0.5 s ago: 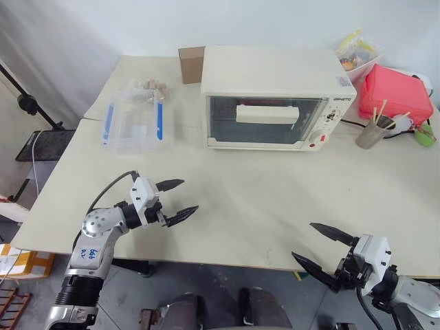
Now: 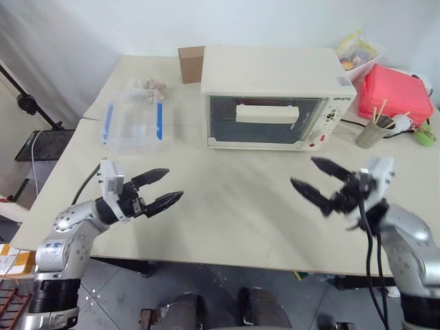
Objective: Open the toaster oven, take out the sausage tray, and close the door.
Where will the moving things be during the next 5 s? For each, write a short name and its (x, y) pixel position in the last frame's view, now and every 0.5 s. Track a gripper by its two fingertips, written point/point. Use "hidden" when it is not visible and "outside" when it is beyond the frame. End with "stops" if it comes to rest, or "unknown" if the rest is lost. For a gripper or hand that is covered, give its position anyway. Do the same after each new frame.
glass oven door with white handle: (265, 121) (264, 131) (264, 141) (261, 151) (259, 158) (257, 165) (254, 171) (252, 171) (251, 171) (250, 167) (247, 162)
metal baking tray: (255, 110) (254, 110) (253, 109) (252, 109) (253, 109) (254, 109) (253, 108) (251, 109) (250, 109) (252, 124) (256, 140)
red sausage: hidden hidden hidden (240, 101) (241, 101) (243, 101) (242, 100) (240, 100) (239, 99) (241, 117) (245, 139)
red sausage: hidden hidden hidden (259, 102) (260, 102) (262, 102) (261, 101) (259, 101) (258, 100) (262, 119) (267, 138)
left gripper: (170, 170)/(184, 192) (172, 156)/(184, 173) (174, 143)/(184, 155) (187, 128)/(192, 134) (196, 141)/(203, 150) (204, 153)/(213, 165) (197, 160)/(212, 178) (204, 139)/(221, 158) (211, 120)/(229, 138) (211, 113)/(229, 129) (208, 109)/(225, 122)
right gripper: (311, 158)/(290, 179) (300, 159)/(282, 184) (290, 161)/(273, 189) (282, 160)/(265, 190) (281, 146)/(262, 175) (279, 133)/(258, 160) (270, 123)/(256, 136) (261, 119)/(254, 127) (254, 114)/(253, 119) (257, 137)/(257, 142) (261, 159)/(262, 163)

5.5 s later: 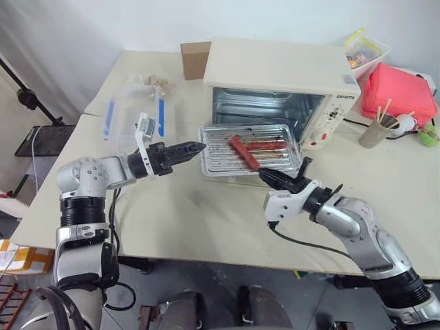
glass oven door with white handle: (254, 164) (254, 164) (255, 164) (253, 165) (256, 158) (261, 142) (268, 117) (273, 118) (289, 122) (282, 122) (273, 120)
metal baking tray: (250, 150) (235, 155) (231, 157) (185, 166) (160, 172) (151, 170) (150, 171) (211, 184) (267, 200) (264, 205) (257, 208)
red sausage: (245, 153) (231, 157) (228, 160) (195, 160) (166, 167) (149, 167) (143, 170) (197, 179) (258, 191) (270, 202) (274, 209)
red sausage: (265, 146) (251, 148) (261, 169) (224, 162) (195, 158) (176, 154) (170, 154) (232, 179) (285, 199) (284, 211) (278, 218)
left gripper: (204, 144)/(206, 146) (216, 156)/(214, 159) (210, 161)/(207, 165) (164, 173)/(162, 177) (144, 183)/(143, 188) (140, 183)/(140, 188) (143, 185)/(144, 190) (189, 193)/(188, 197) (242, 199)/(240, 201) (219, 200)/(222, 208) (188, 200)/(196, 215)
right gripper: (258, 168)/(259, 172) (246, 172)/(247, 176) (248, 177)/(248, 182) (287, 189)/(284, 200) (317, 181)/(316, 184) (316, 158)/(314, 162) (319, 138)/(317, 141) (324, 180)/(310, 209) (359, 220)/(341, 252) (356, 215)/(339, 247) (352, 207)/(335, 239)

